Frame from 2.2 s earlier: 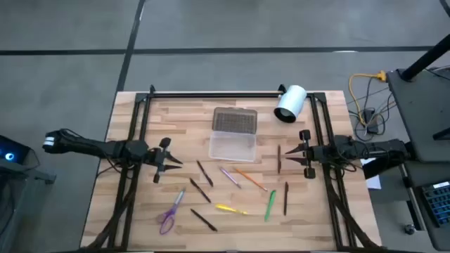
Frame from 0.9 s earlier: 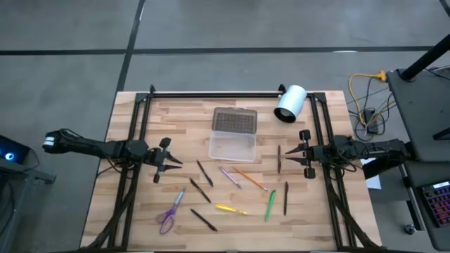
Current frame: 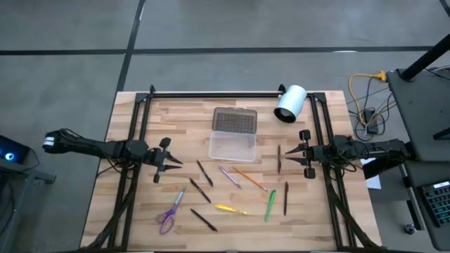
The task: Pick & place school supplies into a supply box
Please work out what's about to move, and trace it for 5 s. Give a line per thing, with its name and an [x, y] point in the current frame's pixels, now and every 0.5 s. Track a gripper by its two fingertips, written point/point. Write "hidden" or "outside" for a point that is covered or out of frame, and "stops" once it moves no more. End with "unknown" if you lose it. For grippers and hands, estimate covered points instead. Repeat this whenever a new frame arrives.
robot's right gripper: [285, 158]/[285, 155] [285, 158]/[285, 155] [285, 158]/[285, 155] [285, 158]/[285, 155] [285, 158]/[285, 155] [285, 158]/[285, 155] [285, 158]/[285, 155] [290, 153]/[289, 150] [321, 137]/[321, 133] [331, 132]/[330, 129] [314, 120]/[313, 117]

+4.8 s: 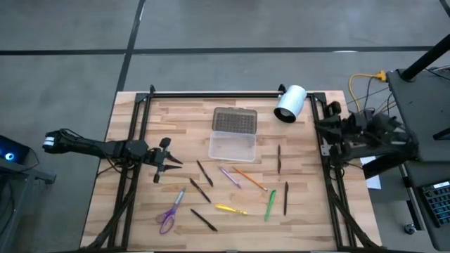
robot's right gripper: [313, 126]/[313, 123] [316, 109]/[315, 106] [324, 91]/[322, 88] [315, 87]/[314, 83] [274, 105]/[273, 102] [261, 135]/[262, 132] [255, 143]/[256, 140] [255, 163]/[255, 160] [264, 173]/[265, 170] [262, 173]/[263, 171] [254, 176]/[255, 173]

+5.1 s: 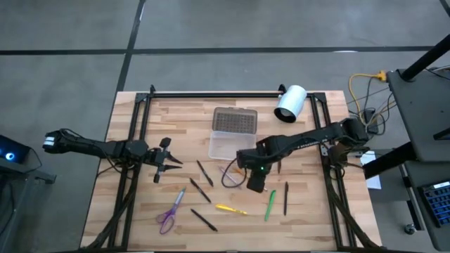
robot's right gripper: [256, 178]/[257, 176] [259, 182]/[260, 180] [261, 184]/[262, 182] [260, 185]/[261, 183] [263, 188]/[263, 186] stops

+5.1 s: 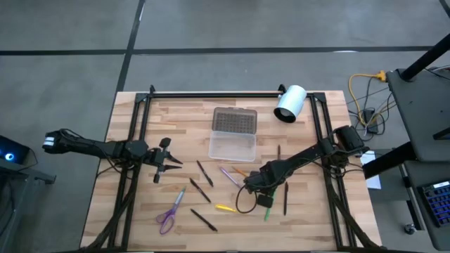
orange pencil: [250, 179] [249, 178] [248, 178] [248, 174] [245, 167] [238, 156] [233, 148] [234, 147] [234, 148] [233, 153] [231, 155]
robot's right gripper: [266, 188]/[266, 186] [267, 187]/[267, 187] [267, 185]/[267, 185] [268, 177]/[268, 177] [262, 172]/[262, 172] [254, 162]/[254, 162] [250, 154]/[250, 154] [250, 153]/[250, 153] [251, 154]/[251, 154] [249, 154]/[251, 150] [246, 162]/[247, 158]

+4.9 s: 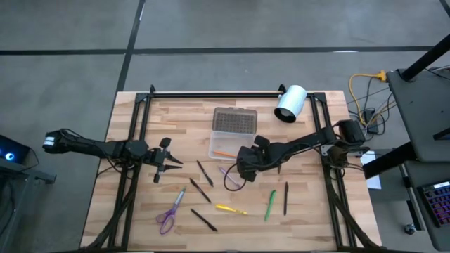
green pen: [270, 206] [270, 206] [270, 206] hidden hidden hidden hidden hidden hidden [257, 191] [244, 168]
robot's right gripper: [247, 159]/[249, 155] [247, 176]/[248, 172] [254, 192]/[254, 188] [265, 202]/[263, 198] [272, 208]/[269, 205] [272, 207]/[270, 204] [270, 208]/[268, 206] [273, 206]/[271, 204] [271, 205]/[271, 205] [255, 189]/[255, 189] [240, 165]/[240, 165]

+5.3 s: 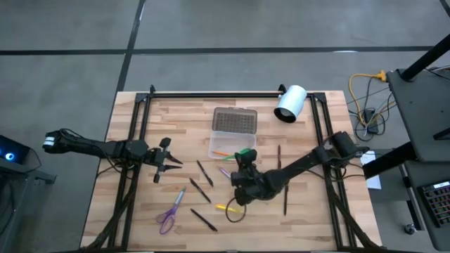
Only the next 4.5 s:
green pen: [236, 155] [231, 147] [230, 144] [228, 149] [226, 152] stops
robot's right gripper: [236, 154]/[236, 154] [229, 144]/[229, 144] [231, 143]/[231, 143] [231, 144]/[232, 143] [231, 144]/[232, 142] [231, 145]/[232, 143] [227, 169]/[227, 167] [236, 171]/[237, 169] [236, 174]/[237, 172] [235, 181]/[236, 179]

